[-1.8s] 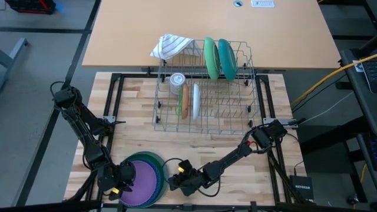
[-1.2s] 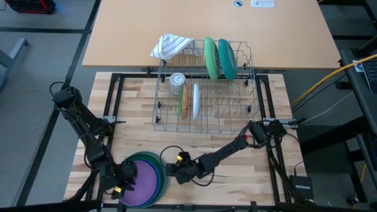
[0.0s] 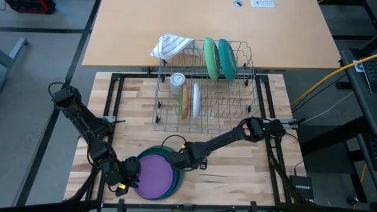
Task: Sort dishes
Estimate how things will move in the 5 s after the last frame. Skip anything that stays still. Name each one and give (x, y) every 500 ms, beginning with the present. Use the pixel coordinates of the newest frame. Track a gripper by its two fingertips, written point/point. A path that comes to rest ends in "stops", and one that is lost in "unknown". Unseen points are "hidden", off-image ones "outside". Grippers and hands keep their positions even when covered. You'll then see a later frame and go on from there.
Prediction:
purple plate: (153, 177) (154, 175) (154, 175) (154, 175) (154, 172) (156, 169) (161, 171) (167, 174) (182, 150) (197, 120) (206, 106)
robot's left gripper: (139, 182)/(138, 187) (135, 191)/(131, 196) (137, 185)/(133, 189) (137, 182)/(133, 186) (140, 181)/(137, 183) (139, 185)/(139, 185) (142, 197)/(142, 197) (154, 191)/(154, 191) (170, 164)/(170, 164) (190, 130)/(190, 130) (205, 110)/(205, 110)
robot's right gripper: (183, 163)/(189, 165) (184, 161)/(190, 162) (183, 161)/(190, 162) (183, 161)/(189, 162) (183, 161)/(189, 162) (183, 161)/(189, 162) (189, 160)/(196, 160) (194, 157)/(201, 156) (200, 135)/(207, 130) (226, 84)/(234, 80) (229, 65)/(238, 62)

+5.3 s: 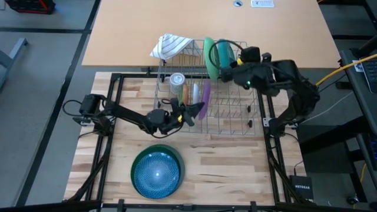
robot's left gripper: (204, 103)/(204, 103) (203, 95)/(203, 95) (203, 95)/(203, 95) (203, 95)/(203, 95) (204, 97)/(204, 97) (204, 97)/(204, 98) (204, 99)/(204, 100) (204, 102)/(204, 103) (203, 104)/(205, 107) (202, 104)/(206, 109) (201, 98)/(205, 103)

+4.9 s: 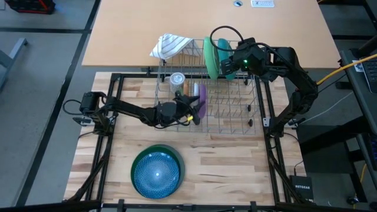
robot's left gripper: (201, 97)/(205, 101) (202, 98)/(205, 104) (202, 99)/(205, 104) (202, 99)/(205, 105) (202, 104)/(205, 110) (196, 109)/(200, 115) (185, 128)/(188, 135) (168, 169)/(168, 177) (150, 187)/(147, 195) (135, 189)/(133, 196) (130, 176)/(130, 183)
robot's right gripper: (231, 58)/(238, 55) (227, 64)/(234, 62) (209, 81)/(215, 78) (199, 89)/(204, 86) (200, 93)/(206, 89) (199, 91)/(205, 87) (200, 104)/(205, 100) (197, 156)/(200, 151) (184, 179)/(189, 179) (176, 176)/(181, 178) (174, 169)/(179, 171)

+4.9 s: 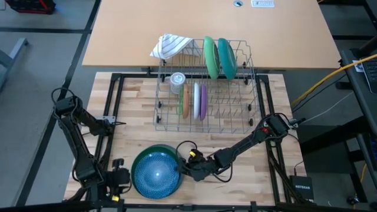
blue textured plate: (157, 175) (157, 175) (161, 177) (164, 178) (162, 179) (161, 175) (166, 166) (172, 156) (185, 136) (200, 104) (220, 67)
robot's left gripper: (130, 180)/(129, 187) (131, 172)/(132, 178) (136, 169)/(138, 175) (143, 171)/(144, 177) (143, 172)/(144, 178) (142, 172)/(143, 178) (141, 169)/(141, 175) (142, 162)/(142, 168) (142, 161)/(142, 168) (144, 159)/(143, 166) (148, 152)/(149, 158)
robot's right gripper: (174, 169)/(179, 171) (177, 169)/(182, 170) (177, 169)/(182, 171) (177, 170)/(182, 172) (179, 172)/(180, 172) (176, 172)/(176, 172) (181, 164)/(182, 164) (187, 152)/(188, 152) (207, 134)/(208, 134) (222, 105)/(222, 105) (239, 64)/(239, 64)

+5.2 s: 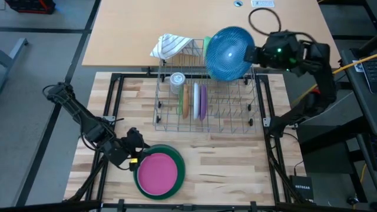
blue textured plate: (230, 54) (248, 44) (264, 71) (257, 86) (252, 87) (252, 87) (252, 87) (252, 88) (251, 90) (250, 91) (249, 92)
robot's left gripper: (151, 147)/(152, 154) (155, 140)/(156, 146) (155, 138)/(157, 144) (156, 136)/(158, 142) (157, 131)/(160, 137) (181, 117)/(183, 123) (216, 123)/(217, 131) (227, 138)/(227, 145) (225, 131)/(225, 138) (224, 126)/(225, 132) (224, 125)/(224, 131)
robot's right gripper: (248, 55)/(249, 55) (268, 46)/(268, 46) (284, 80)/(285, 80) (271, 86)/(271, 87) (266, 85)/(266, 85) (266, 85)/(267, 85) (266, 86)/(267, 86) (265, 87)/(265, 87) (264, 90)/(264, 90) (262, 92)/(262, 92) (260, 92)/(262, 92)

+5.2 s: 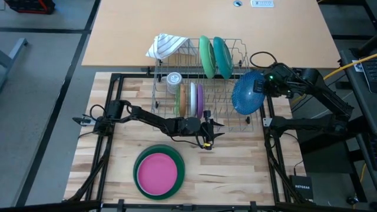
blue textured plate: (249, 92) (249, 94) (248, 94) (248, 94) (247, 93) (247, 92) (246, 94) (245, 94) (244, 95) (242, 95) (240, 95)
robot's right gripper: (261, 92)/(262, 92) (259, 94)/(261, 95) (259, 96)/(260, 96) (258, 96)/(260, 97) (256, 97)/(259, 98) (254, 97)/(256, 98) (254, 99)/(256, 100) (252, 102)/(254, 103) (249, 103)/(253, 105) (245, 103)/(250, 105) (243, 105)/(247, 106)

